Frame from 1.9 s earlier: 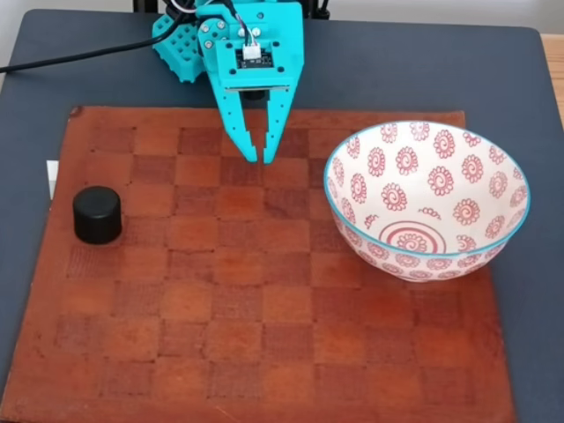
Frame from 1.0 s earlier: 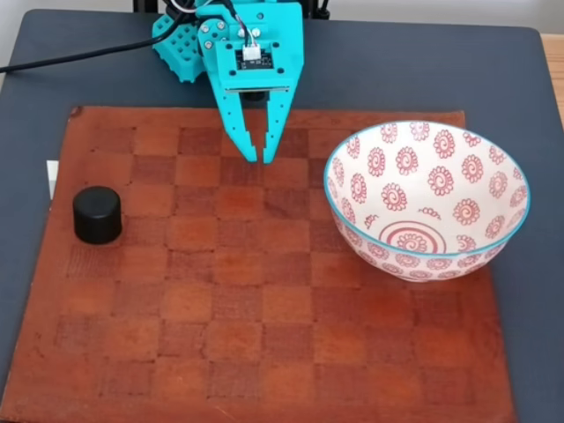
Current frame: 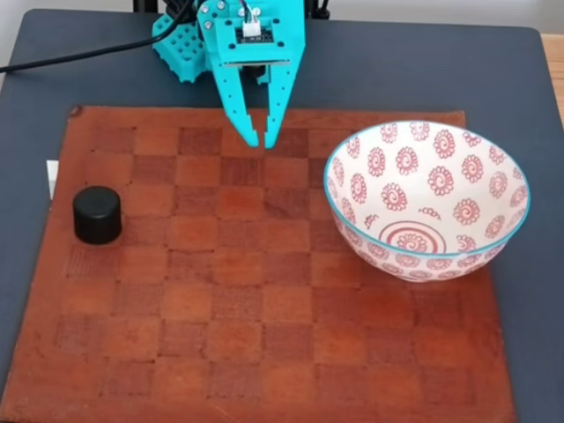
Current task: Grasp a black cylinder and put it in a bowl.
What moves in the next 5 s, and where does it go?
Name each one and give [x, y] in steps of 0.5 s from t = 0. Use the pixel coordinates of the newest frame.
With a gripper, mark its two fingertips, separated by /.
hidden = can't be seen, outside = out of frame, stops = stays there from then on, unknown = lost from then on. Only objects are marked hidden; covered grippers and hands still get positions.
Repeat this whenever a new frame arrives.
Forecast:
turquoise gripper: [254, 145]/[269, 146] [247, 123]/[263, 124] [158, 117]/[214, 116] [84, 147]/[176, 142] [56, 173]/[154, 171] [43, 198]/[140, 197] [37, 218]/[132, 217] [31, 220]/[125, 220] [49, 225]/[123, 221] [57, 226]/[121, 221] [62, 226]/[119, 221]

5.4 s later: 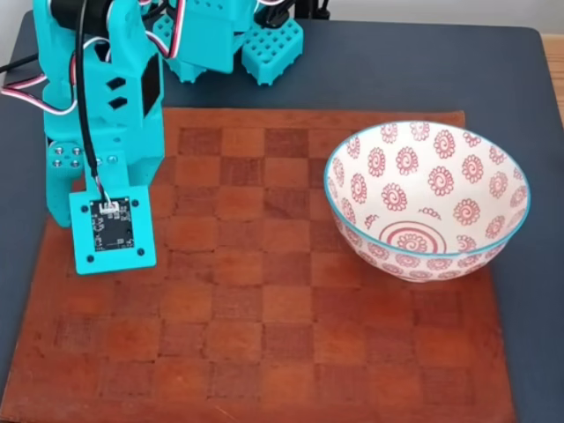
black cylinder: hidden hidden hidden [168, 114] [227, 96] [330, 68] [415, 61] [440, 115] [428, 188] [420, 232] [420, 232]
turquoise gripper: [65, 226]/[117, 220] [71, 226]/[117, 220] [89, 203]/[137, 197] [124, 147]/[176, 137] [196, 110]/[252, 98] [299, 85]/[356, 72] [386, 83]/[441, 64] [411, 134]/[464, 118] [412, 149]/[464, 133] [402, 127]/[438, 117] [336, 74]/[351, 75]

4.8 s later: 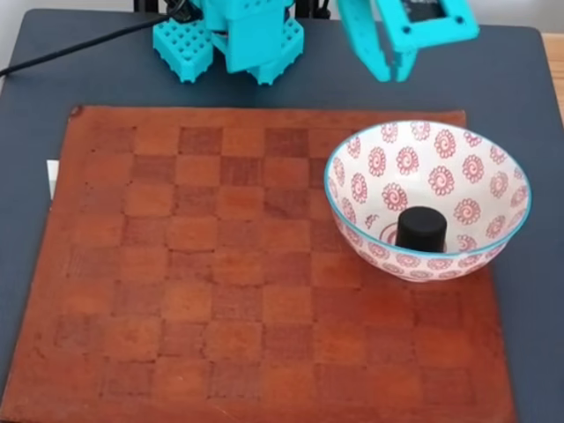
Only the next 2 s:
turquoise gripper: [384, 80]/[400, 80] [263, 65]/[277, 66] [257, 96]/[271, 97] [250, 127]/[265, 128] [247, 145]/[262, 146]

